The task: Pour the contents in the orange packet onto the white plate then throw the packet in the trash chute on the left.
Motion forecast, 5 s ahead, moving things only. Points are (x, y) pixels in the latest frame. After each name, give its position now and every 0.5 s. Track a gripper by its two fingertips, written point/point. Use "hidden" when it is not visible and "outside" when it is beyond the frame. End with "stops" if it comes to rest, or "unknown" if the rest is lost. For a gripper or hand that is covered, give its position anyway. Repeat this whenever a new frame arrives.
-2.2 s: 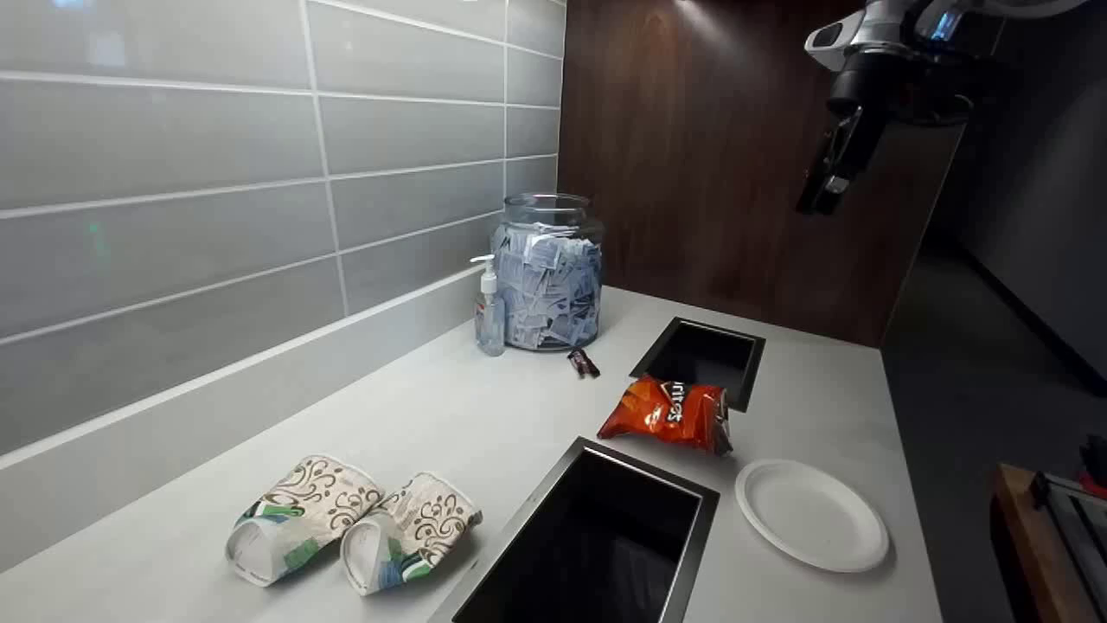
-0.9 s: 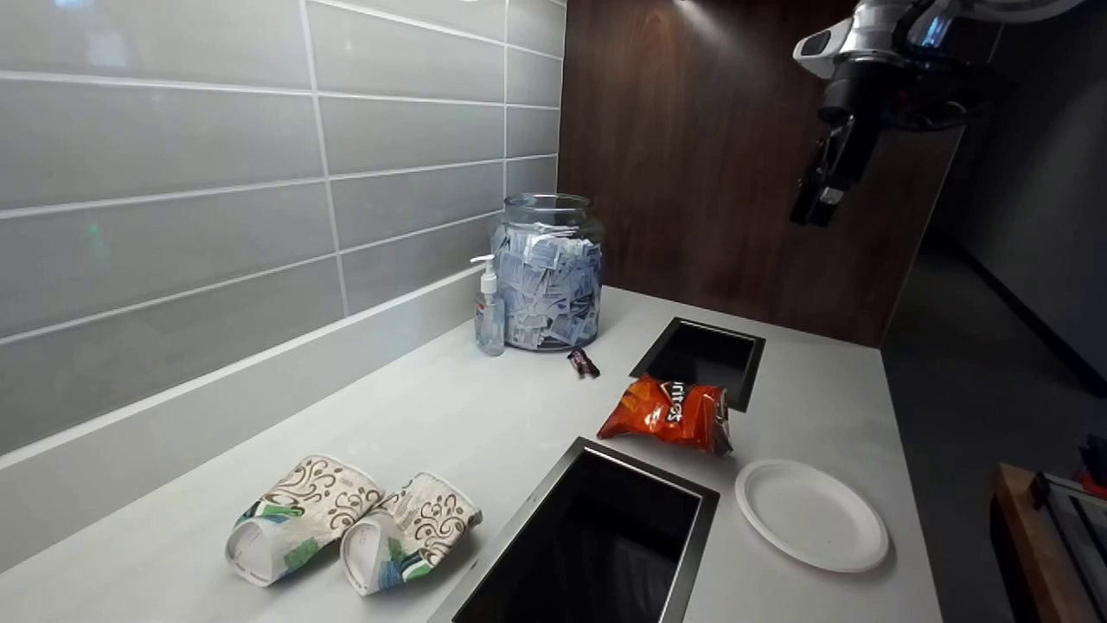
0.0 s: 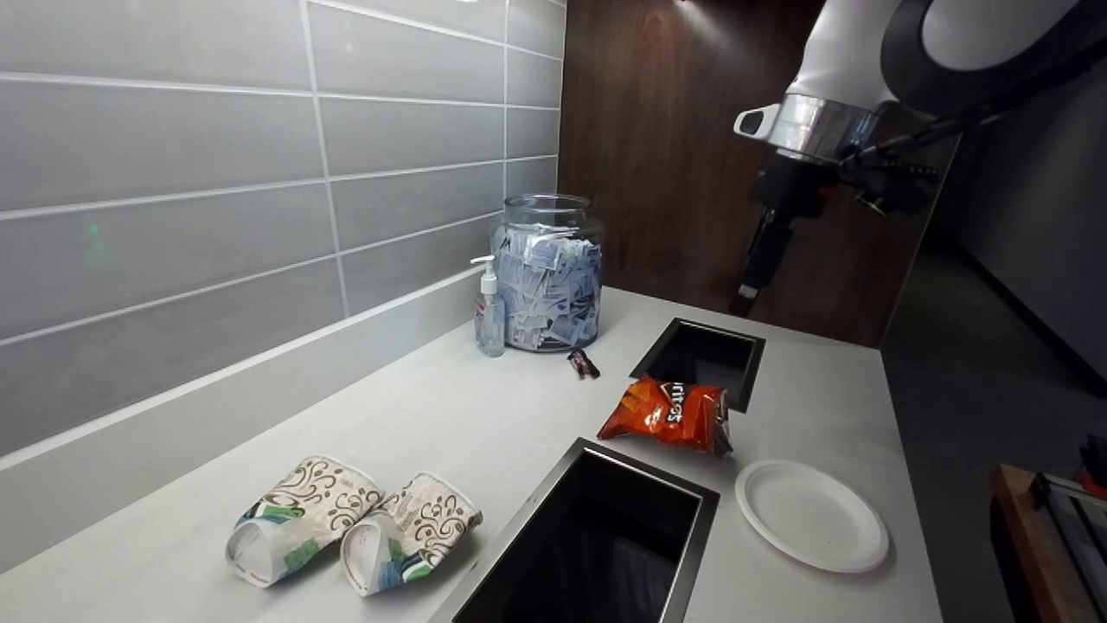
orange Doritos packet: (669, 415) (669, 415) (669, 415) (669, 415) (669, 415) (672, 414) (678, 409) (677, 401) (706, 396) (707, 373) (701, 365)
gripper: (740, 291)/(737, 314) (736, 321)/(731, 349) (733, 358)/(727, 391) (704, 371)/(695, 406) (684, 370)/(673, 404) (676, 388)/(671, 402) (677, 395)/(677, 395) (675, 382)/(675, 383) (707, 376)/(707, 376) (708, 350)/(708, 350) (706, 346)/(706, 347)

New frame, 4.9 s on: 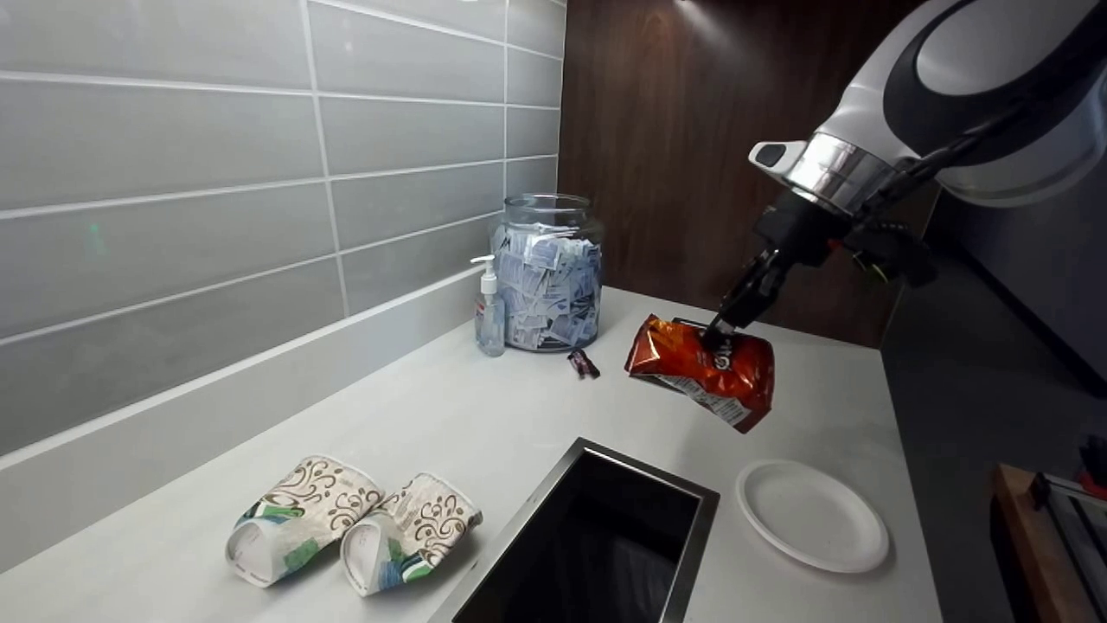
orange Doritos packet: (704, 369) (693, 354) (701, 357) (711, 357) (719, 344) (716, 322) (713, 314) (717, 315) (735, 333) (758, 354) (786, 374)
gripper: (707, 347)/(707, 348) (695, 335)/(695, 336) (698, 341)/(698, 341) (724, 346)/(724, 346) (723, 323)/(723, 323) (718, 296)/(718, 297) (714, 290)/(714, 290) (718, 291)/(719, 291) (732, 306)/(733, 306) (763, 330)/(763, 330) (798, 351)/(798, 351)

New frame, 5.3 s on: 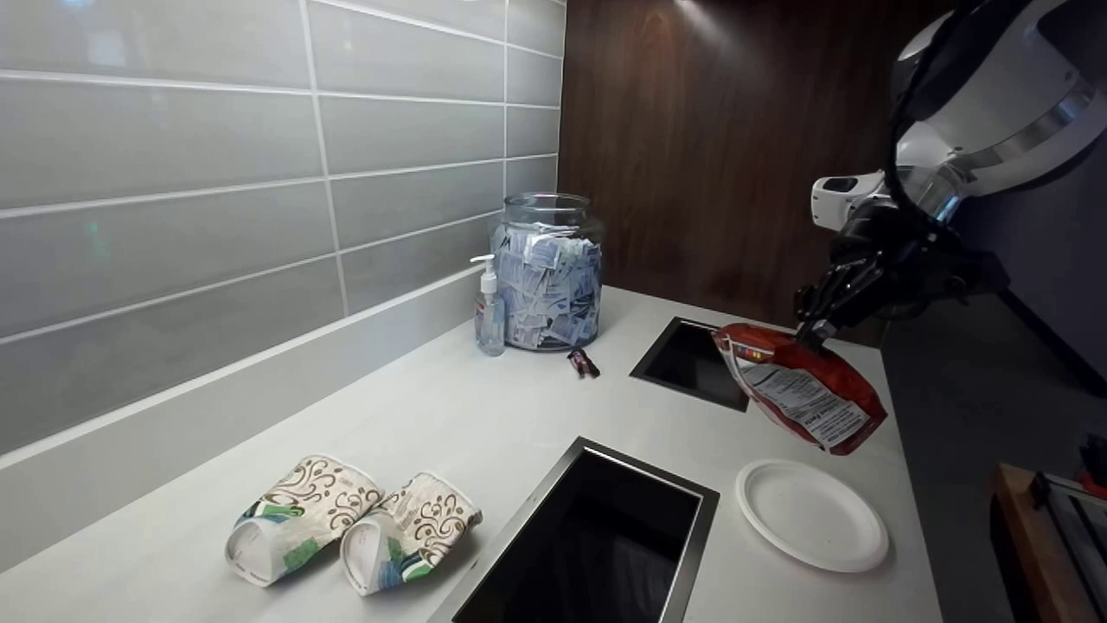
orange Doritos packet: (801, 384) (809, 385) (816, 385) (820, 382) (818, 373) (816, 361) (811, 354) (810, 349) stops
orange tortilla chips: hidden hidden hidden hidden hidden hidden (801, 497) (792, 533) stops
gripper: (801, 359)/(801, 359) (819, 358)/(820, 358) (841, 361)/(842, 361) (827, 356)/(827, 356) (828, 350)/(829, 350) (821, 343)/(822, 343) (819, 338)/(820, 337) (820, 330)/(821, 330) stops

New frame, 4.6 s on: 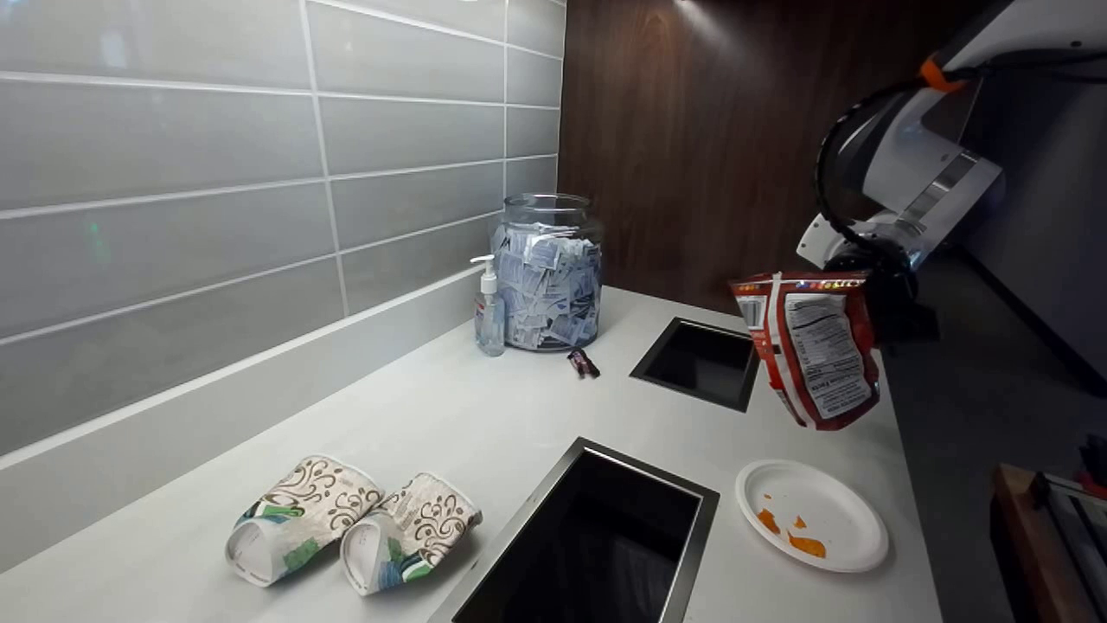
orange Doritos packet: (809, 344) (808, 343) (818, 334) (808, 345) (804, 351) (788, 351) (766, 351) (745, 352) (731, 362) (717, 372) (705, 387)
orange tortilla chips: (792, 533) (792, 533) (792, 533) (796, 510) stops
gripper: (817, 331)/(818, 331) (813, 332)/(813, 332) (823, 321)/(824, 321) (810, 335)/(811, 335) (810, 339)/(811, 339) (808, 338)/(808, 337) (791, 336)/(792, 336) (750, 332)/(751, 331) (707, 327)/(707, 327) (694, 339)/(694, 339) (701, 362)/(701, 362)

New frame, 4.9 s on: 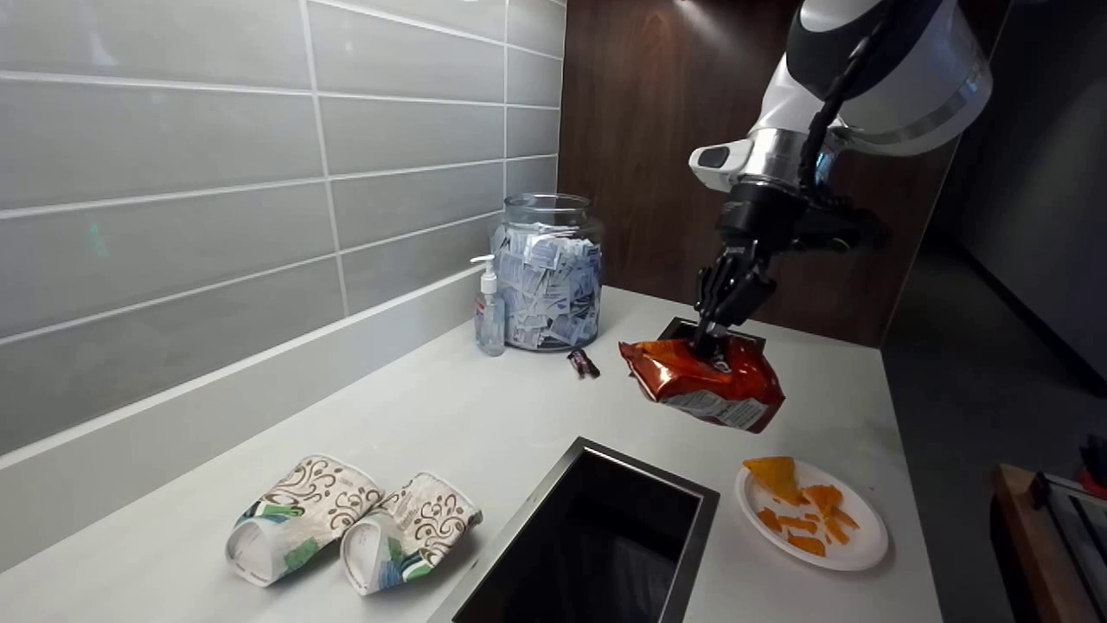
orange Doritos packet: (706, 381) (704, 427) (682, 460) (637, 468) (607, 477) (592, 511) (590, 584) (588, 621) stops
gripper: (700, 358)/(700, 358) (705, 405)/(705, 405) (680, 435)/(680, 436) (635, 441)/(635, 442) (608, 446)/(609, 446) (587, 442)/(607, 454) (573, 419)/(623, 448) (573, 397)/(616, 426) (607, 317)/(631, 343) (691, 258)/(718, 276) (764, 224)/(805, 228)

